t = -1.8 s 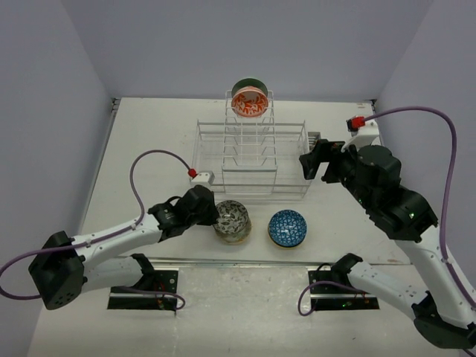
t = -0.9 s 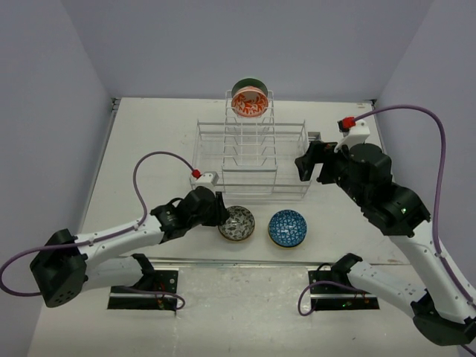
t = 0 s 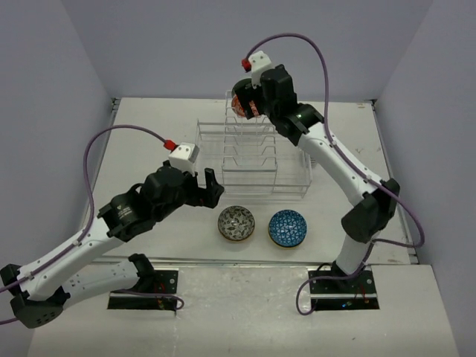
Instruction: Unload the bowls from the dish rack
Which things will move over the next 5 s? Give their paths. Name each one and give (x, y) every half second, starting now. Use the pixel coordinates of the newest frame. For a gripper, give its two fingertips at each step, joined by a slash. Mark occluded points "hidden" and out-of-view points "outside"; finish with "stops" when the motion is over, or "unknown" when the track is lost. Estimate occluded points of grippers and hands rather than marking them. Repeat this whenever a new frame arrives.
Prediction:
orange patterned bowl: (250, 102) (249, 102) (249, 102) (249, 102) (249, 102) (251, 104) (251, 104) (251, 106) (251, 113) (253, 125) (257, 129)
robot's left gripper: (195, 182)/(222, 188) (184, 180)/(211, 189) (184, 183)/(211, 192) (185, 186)/(212, 195) (182, 186)/(209, 195) (175, 183)/(203, 192) (173, 179)/(201, 186) (182, 155)/(212, 160) (204, 128)/(235, 132) (226, 118)/(253, 121) (240, 123)/(244, 123)
robot's right gripper: (249, 102)/(275, 88) (255, 96)/(265, 89) (262, 99)/(267, 95) (263, 97)/(267, 95) (264, 96)/(265, 96) (268, 101)/(268, 100) (269, 99)/(269, 98) (270, 95)/(270, 94) (268, 105)/(269, 105) (270, 119)/(271, 119) (275, 123)/(275, 123)

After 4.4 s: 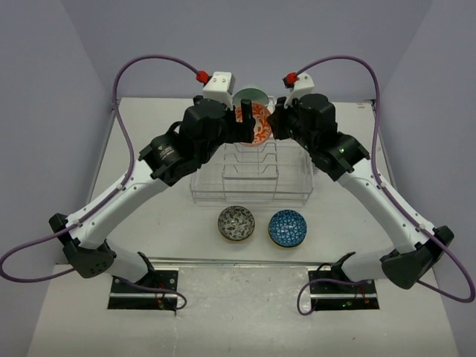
orange patterned bowl: (252, 124) (256, 129) (249, 153) (229, 197) (227, 220) (234, 218) (237, 222) stops
robot's left gripper: (225, 118)/(253, 121) (238, 122)/(246, 123) (239, 128)/(239, 128) (216, 191)/(217, 191) (215, 215)/(215, 215) (220, 213)/(222, 214) (220, 210)/(229, 211) (206, 202)/(230, 206) (188, 187)/(214, 196) (185, 192)/(211, 202) (180, 193)/(206, 202)
robot's right gripper: (269, 118)/(270, 117) (273, 123)/(274, 123) (263, 125)/(288, 120) (303, 150)/(333, 144) (301, 161)/(330, 156) (293, 166)/(321, 160) (291, 167)/(319, 161) (273, 136)/(302, 127) (249, 108)/(269, 93) (262, 91)/(264, 89) (262, 84)/(263, 83)

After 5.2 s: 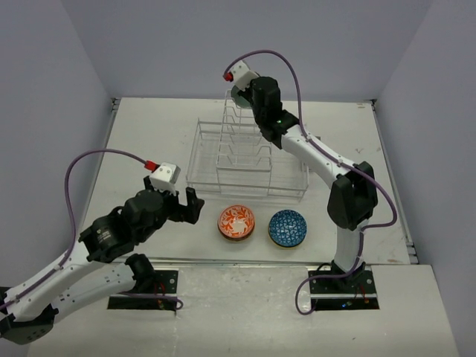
green bowl: (248, 94) (251, 90) (256, 84) (275, 86) (292, 161) (292, 198) (292, 221) (290, 224) stops
robot's left gripper: (176, 192)/(203, 201) (173, 192)/(200, 199) (172, 191)/(199, 199) (167, 191)/(194, 196) (158, 190)/(186, 193) (162, 190)/(189, 194) (163, 190)/(190, 195) (162, 190)/(190, 194) (157, 189)/(185, 191) (146, 176)/(176, 171) (108, 172)/(139, 160)
robot's right gripper: (261, 82)/(262, 81) (261, 80)/(261, 79) (269, 71)/(270, 70) (287, 63)/(288, 63) (310, 168)/(311, 168) (307, 220)/(308, 220) (306, 224)/(308, 224) (301, 222)/(309, 223) (305, 216)/(312, 218) (346, 172)/(367, 179) (358, 186)/(391, 194)

